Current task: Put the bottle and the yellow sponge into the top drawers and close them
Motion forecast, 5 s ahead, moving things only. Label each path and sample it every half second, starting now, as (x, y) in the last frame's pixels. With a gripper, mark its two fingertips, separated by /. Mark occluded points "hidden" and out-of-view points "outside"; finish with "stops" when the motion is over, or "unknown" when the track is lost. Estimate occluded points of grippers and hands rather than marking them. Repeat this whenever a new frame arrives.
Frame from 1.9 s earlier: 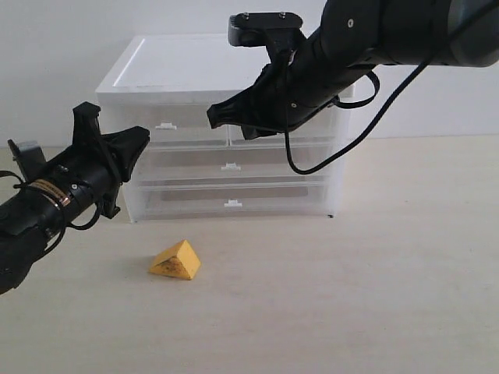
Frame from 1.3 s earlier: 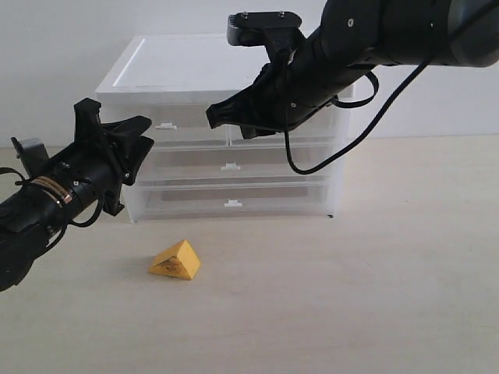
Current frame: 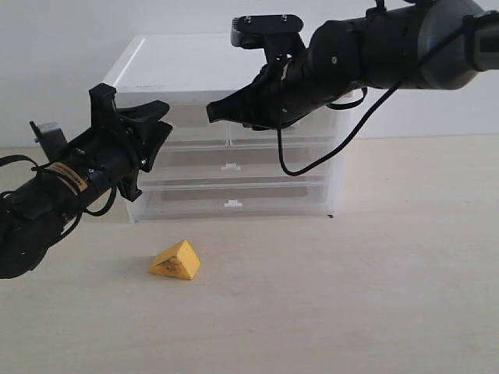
robot's left gripper: (167, 125)/(165, 104) (166, 131)/(162, 110) (157, 139)/(154, 118) (156, 131)/(152, 110) (156, 138)/(153, 116) (151, 139)/(148, 118) (154, 125)/(151, 104) (151, 139)/(149, 118) (162, 137)/(160, 116) (171, 141)/(170, 121) (172, 133)/(169, 113)

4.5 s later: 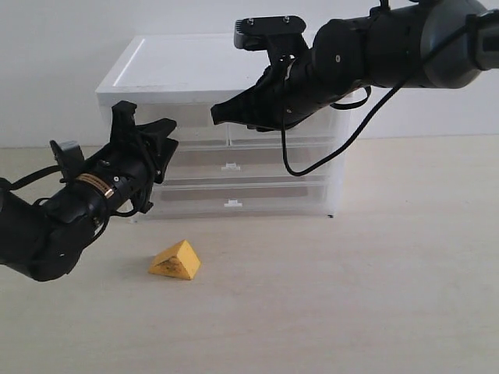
small clear plastic drawer: (169, 122) (169, 122) (169, 122) (168, 123) (167, 123) (166, 127) (163, 133) (166, 139) (165, 144) (161, 149) (159, 152)
robot's left gripper: (171, 141)/(170, 121) (172, 133)/(169, 113) (169, 127)/(168, 117) (167, 126)/(167, 121) (168, 127)/(168, 124) (169, 134)/(168, 131) (165, 143)/(165, 140) (172, 151)/(172, 148) (171, 162)/(171, 159) (163, 168)/(163, 165) (163, 172)/(163, 169)

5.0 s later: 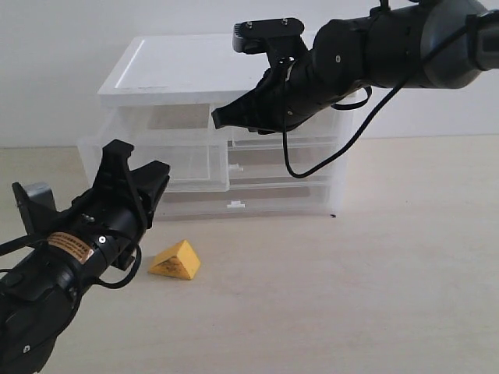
robot's left gripper: (163, 172)/(163, 169) (166, 174)/(166, 169) (175, 190)/(180, 158) (158, 214)/(167, 178) (107, 222)/(121, 189) (44, 212)/(61, 182) (4, 183)/(24, 157) outside/(21, 166) outside/(30, 177) stops
robot's right gripper: (252, 123)/(252, 123) (252, 124)/(252, 124) (252, 124)/(252, 124) (257, 117)/(257, 117) (276, 90)/(276, 90) (321, 107)/(321, 107) (292, 212)/(292, 212) (243, 264)/(269, 243) (192, 267)/(216, 243) (172, 266)/(196, 241) (165, 275)/(188, 251)

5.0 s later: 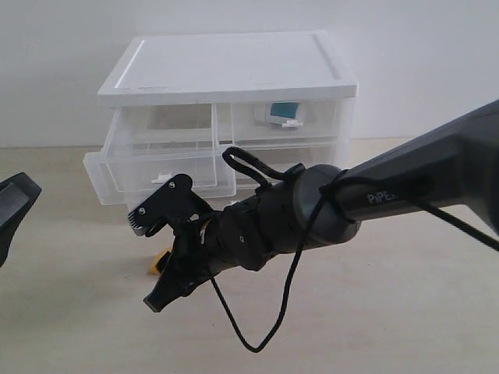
yellow wedge sponge: (176, 261) (170, 262) (165, 260) (165, 260) (165, 260) (165, 260) (164, 260) (149, 273) (155, 280) (126, 242) (122, 139)
robot's right gripper: (165, 275)/(188, 251) (167, 285)/(189, 262) (174, 297)/(193, 274) (163, 290)/(191, 249) (153, 278)/(184, 234) (156, 273)/(178, 244) (162, 272)/(178, 253) (151, 285)/(167, 265) (159, 296)/(175, 275) (125, 282)/(144, 258) (98, 112)/(123, 90)

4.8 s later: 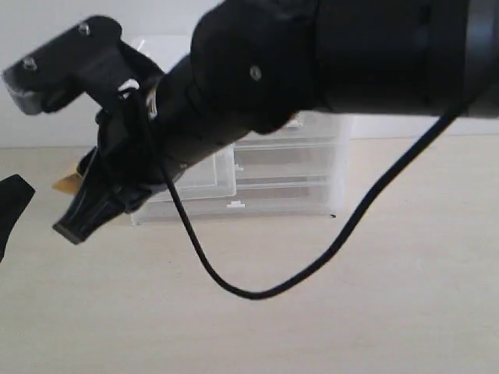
yellow wedge sponge: (92, 179) (168, 78) (161, 114) (157, 116) (157, 129) (168, 149) (173, 154) stops
robot's left gripper: outside/(25, 181) outside/(33, 184) (3, 204)/(39, 190) (3, 204)/(39, 190) (4, 204)/(40, 191) (4, 204)/(40, 191) (4, 204)/(40, 191) (10, 214)/(47, 202) (54, 204)/(97, 201) (115, 221)/(159, 223) (138, 200)/(180, 202)
robot's right gripper: (93, 193)/(116, 168) (172, 89)/(193, 71) (162, 121)/(181, 105) (158, 129)/(177, 112) (157, 136)/(175, 121) (157, 143)/(176, 127) (149, 130)/(178, 110) (193, 100)/(232, 85) (234, 128)/(274, 112) (254, 140)/(292, 123) (287, 137)/(323, 125)

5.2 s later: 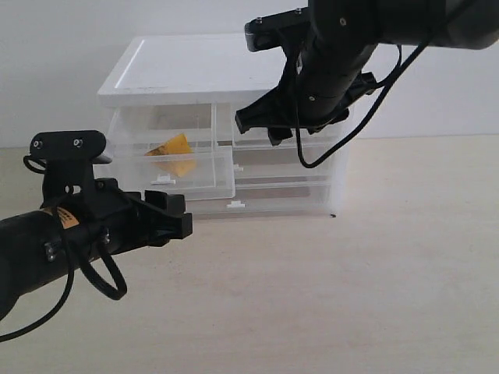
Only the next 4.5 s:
yellow wedge sponge: (174, 155) (174, 155) (174, 155) (172, 144) (173, 132) (174, 121) (175, 118) stops
small clear plastic drawer: (163, 158) (163, 158) (163, 158) (161, 149) (163, 139) (167, 128) (169, 123) stops
robot's left gripper: (138, 201)/(181, 205) (138, 200)/(181, 204) (138, 198)/(181, 201) (140, 178)/(182, 180) (134, 149)/(175, 150) (149, 145)/(187, 146) (147, 127)/(185, 127) (149, 132)/(186, 134) (121, 131)/(161, 133) (84, 181)/(87, 181)
robot's right gripper: (272, 140)/(307, 129) (259, 122)/(292, 115) (256, 119)/(289, 115) (255, 119)/(289, 114) (255, 119)/(288, 114) (255, 120)/(289, 114) (256, 120)/(289, 114) (256, 121)/(289, 114) (257, 122)/(290, 115) (269, 109)/(304, 101)

